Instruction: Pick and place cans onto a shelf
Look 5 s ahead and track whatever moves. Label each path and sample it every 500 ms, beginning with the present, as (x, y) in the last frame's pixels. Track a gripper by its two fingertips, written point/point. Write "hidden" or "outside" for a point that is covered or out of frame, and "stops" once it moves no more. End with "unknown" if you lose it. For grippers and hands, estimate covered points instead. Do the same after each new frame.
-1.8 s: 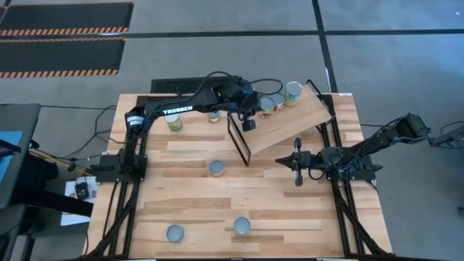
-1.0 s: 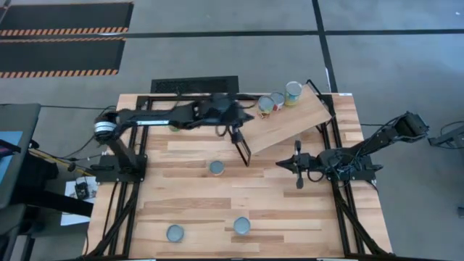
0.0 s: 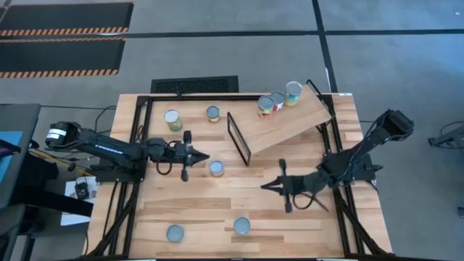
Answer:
robot's left gripper: (210, 157)/(210, 157) (208, 156)/(208, 156) (207, 154)/(207, 154) (195, 150)/(195, 150) (193, 150)/(193, 150) (193, 149)/(193, 149) stops
robot's right gripper: (261, 188)/(261, 187) (239, 191)/(239, 187) (218, 188)/(219, 177) (212, 180)/(214, 169) (214, 178)/(216, 168) (216, 178)/(216, 177) (212, 181)/(212, 180) (229, 134)/(229, 134) (238, 120)/(238, 119) stops

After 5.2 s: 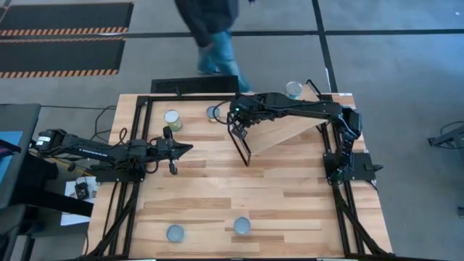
robot's left gripper: (193, 146)/(193, 146) (193, 146)/(193, 146) (193, 146)/(193, 146) (193, 148)/(193, 148) (193, 147)/(193, 147) (209, 167)/(209, 167) (231, 209)/(231, 210) (238, 222)/(235, 227) (236, 224)/(233, 229) stops
robot's right gripper: (241, 121)/(242, 120) (243, 123)/(245, 120) (243, 123)/(246, 118) (246, 139)/(246, 139) (251, 174)/(251, 174) (264, 173)/(264, 173) (268, 172)/(268, 172) stops

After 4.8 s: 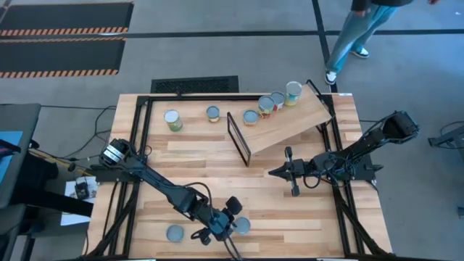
white and green can: (241, 225) (241, 225) (241, 225) (242, 212) (247, 186) (247, 183) (247, 183) (247, 183) (247, 183) (247, 183) hidden
robot's left gripper: (236, 227)/(233, 230) (239, 229)/(234, 234) (239, 227)/(236, 231) (241, 217)/(241, 217) (248, 189)/(248, 189) (249, 185)/(248, 187) (250, 186)/(248, 191) (231, 178)/(231, 179) (219, 166)/(219, 167) stops
robot's right gripper: (269, 174)/(268, 173) (269, 174)/(268, 173) (268, 174)/(268, 173) (269, 174)/(268, 173) (269, 174)/(268, 173) (269, 174)/(268, 173) (268, 173)/(268, 173) (259, 176)/(259, 174) (253, 187)/(251, 178) (252, 189)/(250, 183) (256, 189)/(256, 189)

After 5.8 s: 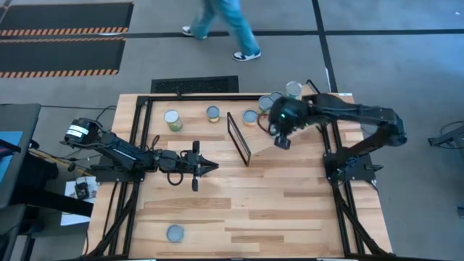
short green and yellow can: (213, 114) (213, 114) (213, 114) (213, 114) (213, 114) (214, 118) (216, 127) (217, 137) (222, 149) (233, 163) (243, 177)
robot's left gripper: (219, 165)/(219, 166) (219, 165)/(219, 166) (219, 165)/(219, 166) (219, 165)/(219, 166) (220, 148)/(220, 148) (211, 120)/(211, 122) (216, 114)/(217, 121) (216, 122)/(216, 123) (225, 173)/(225, 173) (241, 185)/(241, 185) (246, 179)/(246, 181)
robot's right gripper: (274, 128)/(274, 128) (272, 126)/(272, 125) (271, 123)/(272, 119) (273, 126)/(275, 121) (270, 160)/(270, 159) (272, 171)/(272, 170) (273, 173)/(273, 172) (273, 173)/(273, 172) (276, 180)/(276, 179) (279, 189)/(279, 188) (279, 189)/(279, 188)

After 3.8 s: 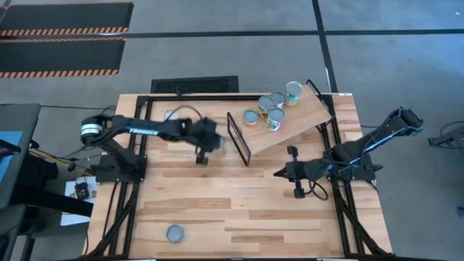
short green and yellow can: (218, 143) (229, 157) (239, 171) (245, 180) (245, 180) (245, 180) (245, 180) (249, 180) (254, 180) hidden hidden
robot's left gripper: (219, 149)/(219, 150) (234, 184)/(234, 184) (245, 180)/(245, 180) (244, 179)/(243, 184) (234, 184)/(234, 185) (218, 171)/(218, 171) (216, 159)/(216, 160) stops
robot's right gripper: (274, 176)/(274, 175) (278, 187)/(278, 186) (279, 189)/(279, 188) (279, 190)/(279, 189) (268, 196)/(268, 196) (255, 197)/(254, 194) (250, 192)/(249, 182) (249, 188)/(247, 183) (263, 184)/(263, 183) (291, 136)/(291, 135) (290, 121)/(290, 120)

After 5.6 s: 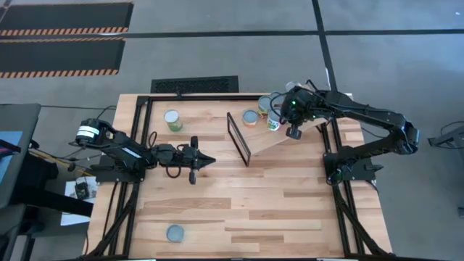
can with grey lid: (175, 233) (175, 233) (175, 233) (175, 233) (175, 233) (175, 233) hidden hidden hidden hidden (208, 182)
robot's left gripper: (216, 160)/(216, 160) (216, 160)/(216, 160) (216, 160)/(216, 160) (216, 160)/(216, 160) (222, 170)/(222, 170) (214, 200)/(214, 200) (190, 226)/(190, 226) (182, 238)/(183, 240) (177, 236)/(181, 242) (181, 232)/(182, 234) (208, 187)/(208, 188)
robot's right gripper: (285, 118)/(286, 117) (284, 119)/(284, 116) (286, 117)/(288, 112) (288, 133)/(289, 133) (280, 158)/(280, 158) (281, 168)/(281, 168) (282, 171)/(282, 171) (282, 171)/(282, 171) (282, 171)/(282, 171) (282, 169)/(282, 169) (280, 162)/(280, 162)

